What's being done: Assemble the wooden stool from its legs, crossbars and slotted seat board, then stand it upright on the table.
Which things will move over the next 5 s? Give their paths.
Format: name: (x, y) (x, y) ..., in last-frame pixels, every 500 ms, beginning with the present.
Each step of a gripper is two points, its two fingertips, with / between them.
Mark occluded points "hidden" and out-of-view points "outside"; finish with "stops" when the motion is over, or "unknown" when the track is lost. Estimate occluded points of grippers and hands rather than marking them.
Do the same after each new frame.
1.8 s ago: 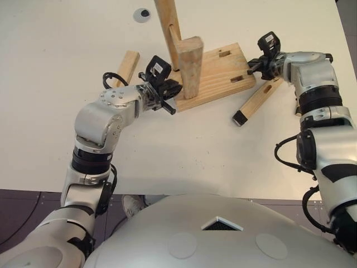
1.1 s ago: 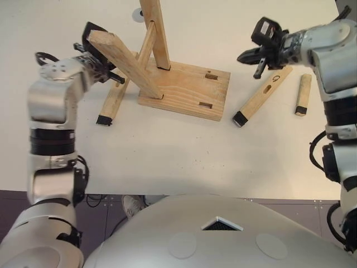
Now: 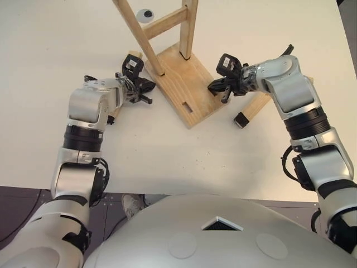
wooden stool seat with attached leg pair: (175, 61) (180, 60) (184, 58) stops
wooden leg marked 9: (263, 94) (263, 94) (263, 94) (263, 94) (261, 93) (255, 90) (253, 88) stops
left gripper: (153, 83)/(156, 85) (139, 54)/(143, 55) (126, 25)/(131, 26) (120, 41)/(125, 40) (125, 33)/(130, 32) (126, 28)/(131, 27) (120, 39)/(125, 38) (113, 48)/(119, 46) (110, 49)/(116, 48) (109, 50)/(115, 48) (104, 42)/(110, 40)
right gripper: (208, 88)/(210, 86) (242, 64)/(244, 63) (276, 41)/(278, 39) (289, 50)/(290, 48) (296, 74)/(298, 72) (270, 86)/(271, 83) (285, 84)/(287, 82) (298, 83)/(300, 81) (300, 91)/(303, 89) (300, 105)/(303, 103) (302, 110)/(306, 109)

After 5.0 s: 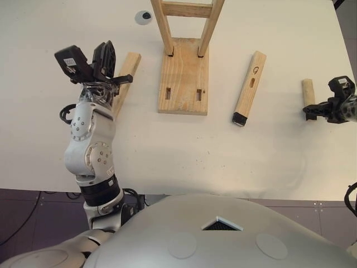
short wooden crossbar with black tip: (309, 99) hidden hidden hidden hidden hidden (86, 25) (96, 46) (97, 54) (90, 51) (97, 61)
left gripper: (104, 42)/(110, 40) outside outside outside outside outside (69, 2)/(76, 0) (81, 28)/(88, 27) (81, 38)/(88, 36) (73, 36)/(80, 33) (83, 47)/(89, 45)
right gripper: (302, 110)/(306, 109) outside outside outside (220, 0)/(231, 0) outside outside outside outside outside outside

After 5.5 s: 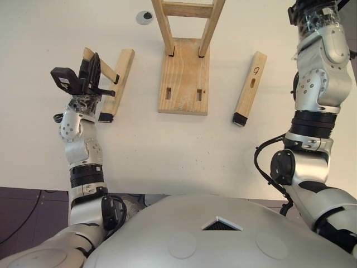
plain wooden leg with black tip: (117, 85) (114, 84) (112, 83) (112, 82) hidden (192, 17) (204, 29) (212, 29) (222, 32) (234, 42) (236, 43)
short wooden crossbar with black tip: (101, 66) (100, 64) (99, 63) (96, 63) hidden hidden hidden hidden hidden (191, 37) (193, 41)
left gripper: (90, 54)/(96, 52) (96, 74)/(109, 76) (101, 91)/(118, 96) (100, 99)/(115, 101) outside (195, 0)/(216, 0) (197, 9)/(218, 26) (167, 10)/(185, 24) (134, 14)/(148, 22) (123, 29)/(136, 33) (124, 33)/(136, 35)

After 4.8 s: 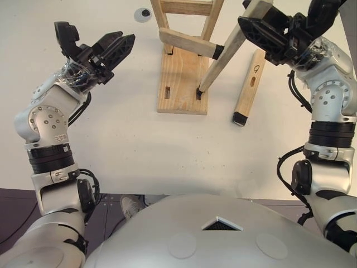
plain wooden leg with black tip: (234, 44) (239, 42) (237, 43) (229, 51) (226, 61) stops
wooden leg marked 9: (250, 87) (250, 87) (250, 87) (250, 87) (250, 87) (250, 87) (251, 88) (255, 84) (264, 71) hidden (253, 11)
short wooden crossbar with black tip: (191, 44) (197, 37) (196, 40) (186, 58) (182, 73) stops
left gripper: (123, 32)/(135, 35) (125, 33)/(137, 36) (128, 34)/(139, 37) (129, 38)/(141, 40) (119, 42)/(133, 42) (92, 40)/(108, 37) (75, 45)/(92, 37) (70, 41)/(88, 34) (56, 12)/(79, 10) outside outside
right gripper: (238, 18)/(243, 2) (248, 12)/(252, 1) (245, 15)/(249, 3) (229, 38)/(232, 19) (223, 76)/(224, 51) (237, 93)/(246, 79) (248, 91)/(267, 96) (245, 91)/(263, 93) (257, 83)/(273, 81) outside (245, 0)/(257, 0)

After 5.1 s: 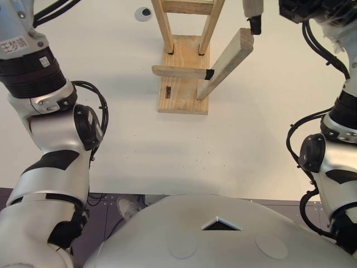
wooden stool seat with attached leg pair: (184, 58) (184, 58) (184, 58) (184, 58) (185, 59) (186, 60) (188, 61) (188, 62) (189, 62) (191, 63) (194, 64)
plain wooden leg with black tip: (228, 61) (228, 61) (228, 61) (228, 61) (228, 62) (230, 63) (231, 64) (231, 66) (231, 67) (233, 70) (235, 73)
wooden leg marked 9: (253, 11) (245, 18) hidden hidden (128, 29) (124, 47) (125, 54) (130, 59) (137, 61) (145, 62) (152, 64)
short wooden crossbar with black tip: (182, 73) (182, 73) (182, 73) (182, 73) (183, 74) (185, 75) (187, 77) (187, 78) (187, 79) (190, 80) (192, 81)
left gripper: outside outside outside outside (94, 0)/(104, 0) (99, 6)/(106, 10) (111, 20)/(113, 33) (125, 36)/(125, 57) (133, 38)/(133, 63) (135, 32)/(138, 63) (137, 26)/(142, 64)
right gripper: (245, 0)/(257, 0) (230, 0)/(237, 0) (223, 19)/(225, 0) (215, 37)/(212, 0) (222, 56)/(219, 30) (224, 60)/(221, 38) (226, 61)/(223, 39) (224, 62)/(222, 40) (221, 64)/(220, 40) (216, 67)/(215, 42) (211, 71)/(210, 43)

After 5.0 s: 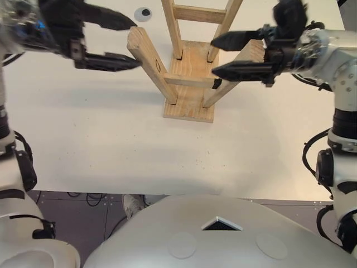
wooden stool seat with attached leg pair: (194, 64) (198, 63) (203, 62) (206, 61) (207, 59) (204, 61) (202, 71) (197, 78) (191, 85) (185, 92) (185, 92)
plain wooden leg with black tip: (235, 73) (201, 74) (167, 76) (148, 76) (153, 73) (148, 75) (132, 76) (132, 68) (135, 58) (138, 47) (138, 47)
wooden leg marked 9: (152, 64) (145, 51) (139, 38) (135, 30) (137, 29) (134, 31) (133, 34) (138, 47) (145, 63) (152, 79) (152, 79)
short wooden crossbar with black tip: (192, 81) (172, 70) (153, 58) (142, 51) (145, 49) (142, 51) (139, 54) (141, 59) (145, 64) (148, 69) (148, 69)
left gripper: (137, 26)/(142, 64) (135, 29)/(140, 54) (133, 32)/(138, 44) (126, 36)/(132, 41) (128, 76)/(135, 84) (149, 88)/(157, 102) (150, 89)/(158, 101) (133, 64)/(138, 76) (111, 32)/(113, 44) (89, 0)/(88, 12) (105, 73)/(111, 90)
right gripper: (211, 71)/(210, 43) (193, 73)/(196, 52) (175, 75)/(181, 61) (162, 57)/(170, 49) outside (234, 70)/(241, 56) (217, 92)/(221, 79) (217, 94)/(220, 83) (222, 92)/(224, 83) (227, 89)/(227, 83) (231, 124)/(232, 111)

